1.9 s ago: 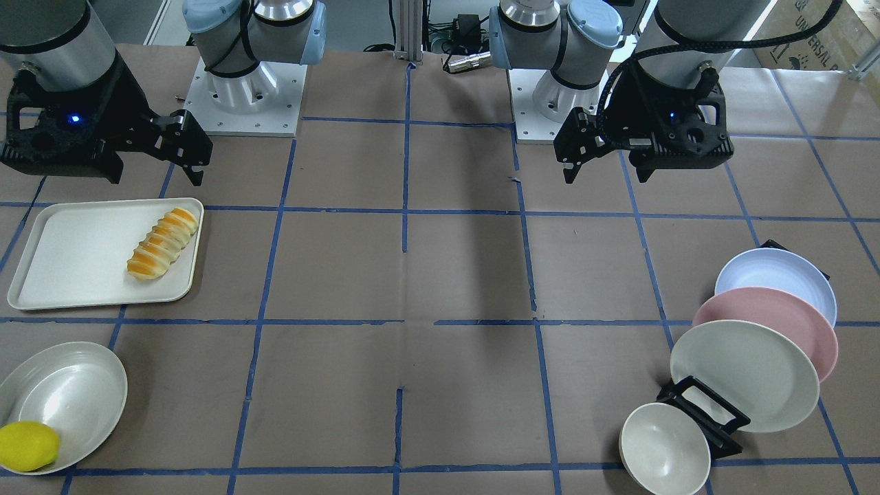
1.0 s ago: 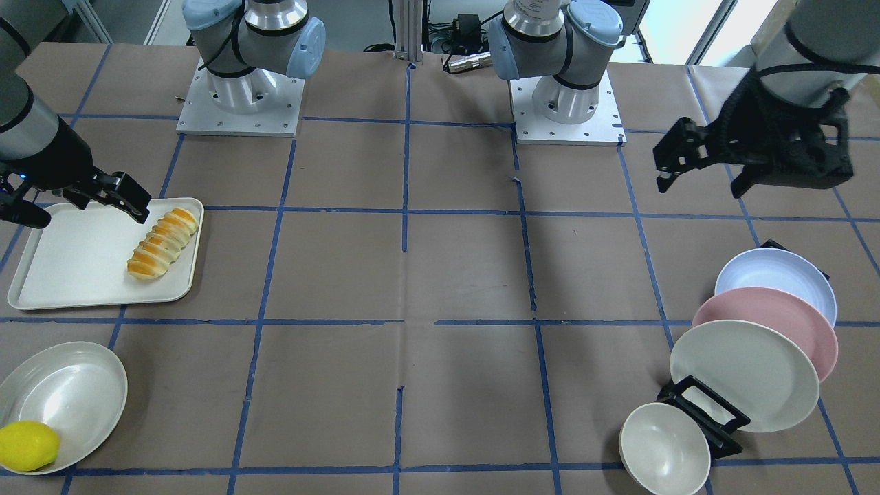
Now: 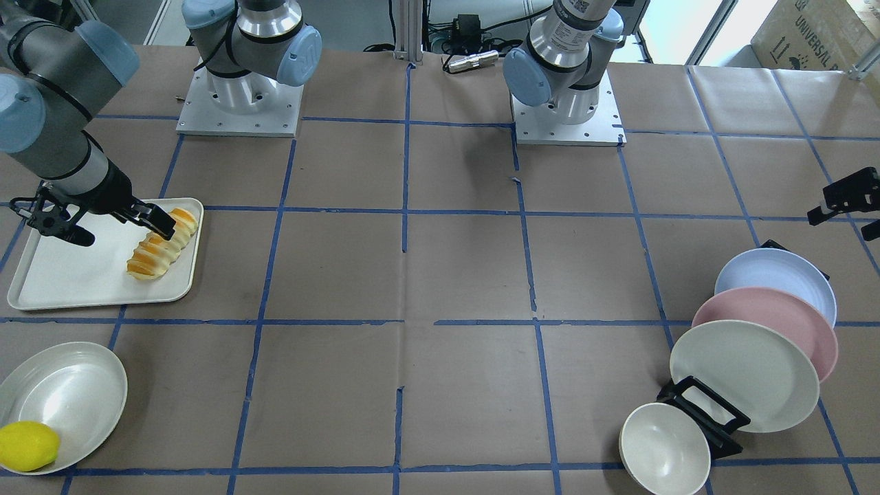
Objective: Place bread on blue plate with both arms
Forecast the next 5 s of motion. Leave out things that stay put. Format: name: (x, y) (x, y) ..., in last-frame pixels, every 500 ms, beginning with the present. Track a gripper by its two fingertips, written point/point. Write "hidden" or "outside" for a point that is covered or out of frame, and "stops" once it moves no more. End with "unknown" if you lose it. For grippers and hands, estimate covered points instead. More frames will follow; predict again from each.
striped bread roll: (162, 243) (162, 243) (162, 243) (162, 243) (162, 243) (150, 227) (136, 209) (101, 167) (67, 126) (122, 144) (175, 168)
blue plate: (775, 289) (775, 289) (775, 289) (775, 289) (775, 289) (778, 287) (781, 286) (798, 253) (815, 220) (768, 215) (668, 222)
robot's left gripper: (862, 235)/(813, 221) outside/(856, 258) (858, 319)/(825, 301) (829, 323)/(799, 305) (826, 324)/(798, 307) (815, 320)/(802, 312) (824, 317)/(820, 315) (852, 298)/(849, 296) (877, 245)/(873, 242) (857, 225)/(852, 222) (720, 243)/(715, 240)
robot's right gripper: (170, 235)/(130, 219) (167, 247)/(131, 232) (177, 253)/(143, 238) (173, 253)/(153, 245) (165, 251)/(161, 249) (154, 248)/(150, 246) (138, 217)/(133, 216) (94, 146)/(89, 144) (63, 124)/(57, 122) (113, 155)/(106, 154) (190, 175)/(183, 173)

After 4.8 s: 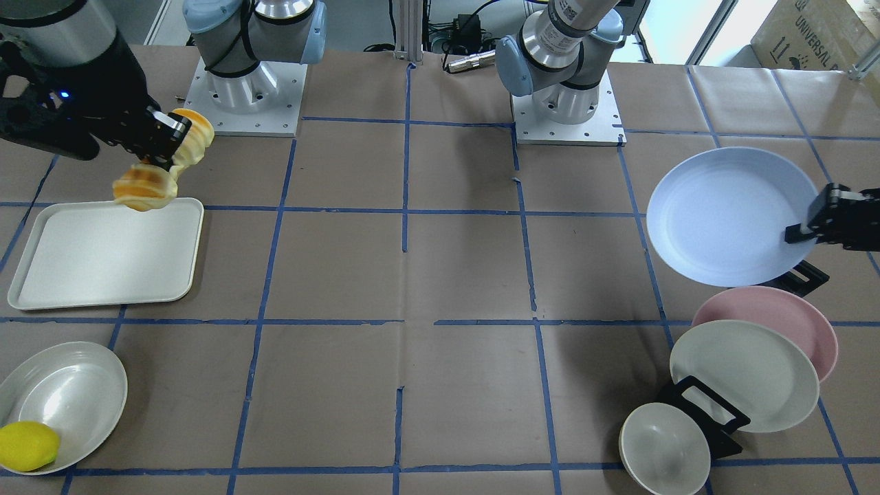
striped bread roll: (164, 161) (189, 177) (210, 185) (216, 187) (222, 191) (224, 196) (266, 230) (318, 270) (363, 296) (389, 314) (404, 325)
blue plate: (734, 216) (588, 230) (474, 255) (435, 272) (402, 291) (396, 316) stops
robot's left gripper: (790, 239)/(785, 236) (637, 246)/(632, 243) (517, 270)/(511, 268) (460, 283)/(455, 281) (444, 306)/(439, 304) (454, 333)/(421, 322) (510, 314)/(456, 301) (583, 241)/(521, 230) (618, 201)/(550, 192) (619, 206)/(551, 198) (623, 208)/(556, 200)
robot's right gripper: (166, 169)/(159, 167) (198, 184)/(191, 182) (215, 190)/(208, 189) (224, 192)/(217, 191) (226, 199)/(219, 197) (227, 203)/(220, 201) (264, 224)/(257, 223) (331, 263)/(325, 262) (372, 279)/(366, 279) (399, 308)/(393, 309) (406, 318)/(401, 319)

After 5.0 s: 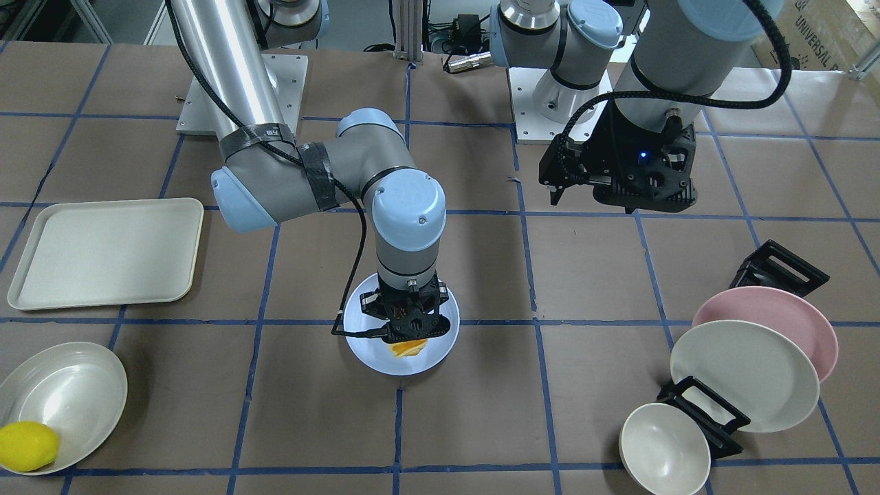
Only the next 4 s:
robot's right gripper: (406, 318)/(401, 319) (405, 321)/(400, 321) (423, 315)/(385, 322) (426, 308)/(374, 317) (380, 301)/(321, 305) (258, 273)/(190, 266) (225, 214)/(153, 206) (227, 186)/(155, 178) (228, 184)/(156, 176)

